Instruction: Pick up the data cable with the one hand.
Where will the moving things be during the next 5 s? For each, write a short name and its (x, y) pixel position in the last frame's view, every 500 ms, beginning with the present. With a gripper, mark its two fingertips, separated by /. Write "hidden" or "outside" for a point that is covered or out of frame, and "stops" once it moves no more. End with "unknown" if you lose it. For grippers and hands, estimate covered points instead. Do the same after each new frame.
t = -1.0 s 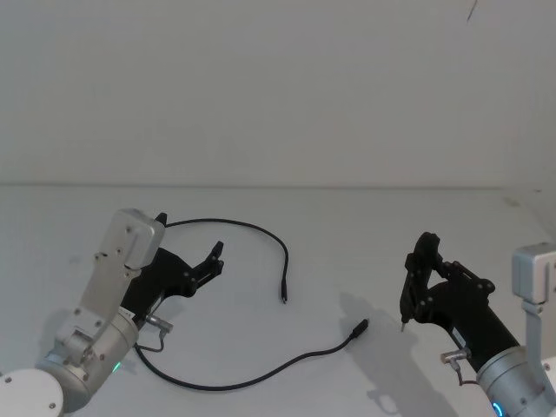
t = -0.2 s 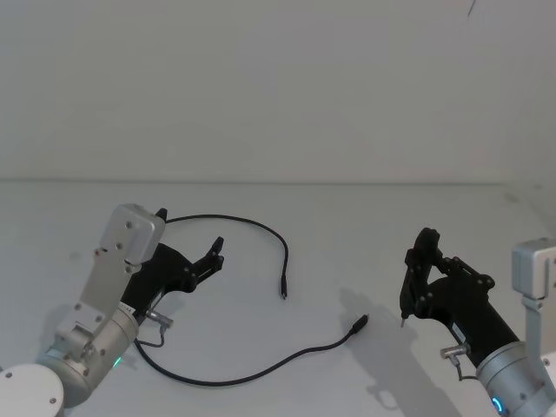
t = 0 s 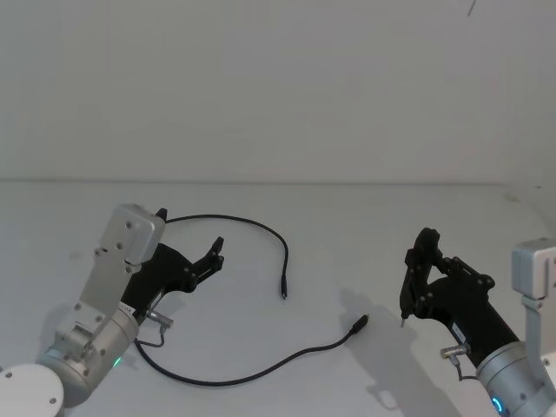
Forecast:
robot's left gripper: (167, 212)/(222, 242) (167, 212)/(222, 242) (173, 215)/(227, 247) (200, 228)/(248, 267) (238, 260)/(278, 305) (270, 299)/(307, 344) (287, 317)/(324, 358) (290, 328)/(327, 369) (294, 334)/(328, 371) (303, 343)/(321, 363) (308, 352)/(310, 355)

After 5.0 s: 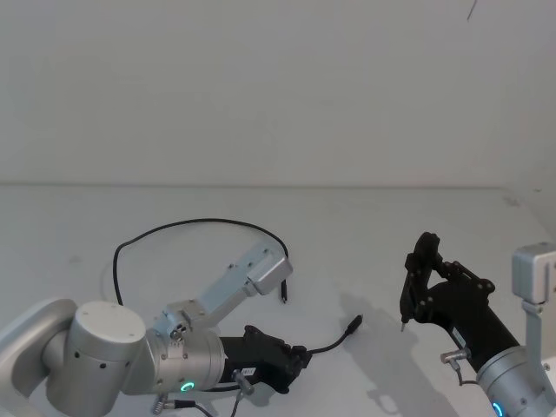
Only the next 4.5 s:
black data cable: (222, 304) (223, 301) (228, 292) (231, 289) stops
black test pen: (416, 278) (417, 270) (424, 233) (431, 209) (432, 209) (428, 214) (425, 218) (421, 223) stops
robot's left gripper: (308, 352)/(310, 355) (310, 348)/(312, 351) (317, 334)/(319, 338) (321, 330)/(323, 333) stops
robot's right gripper: (412, 254)/(429, 250) (413, 250)/(430, 246) (422, 211)/(439, 207) (430, 186)/(447, 182) (431, 186)/(448, 183) (427, 188)/(443, 185) (424, 192)/(440, 188) (419, 197)/(435, 193) (416, 198)/(432, 195) (415, 198)/(431, 195)

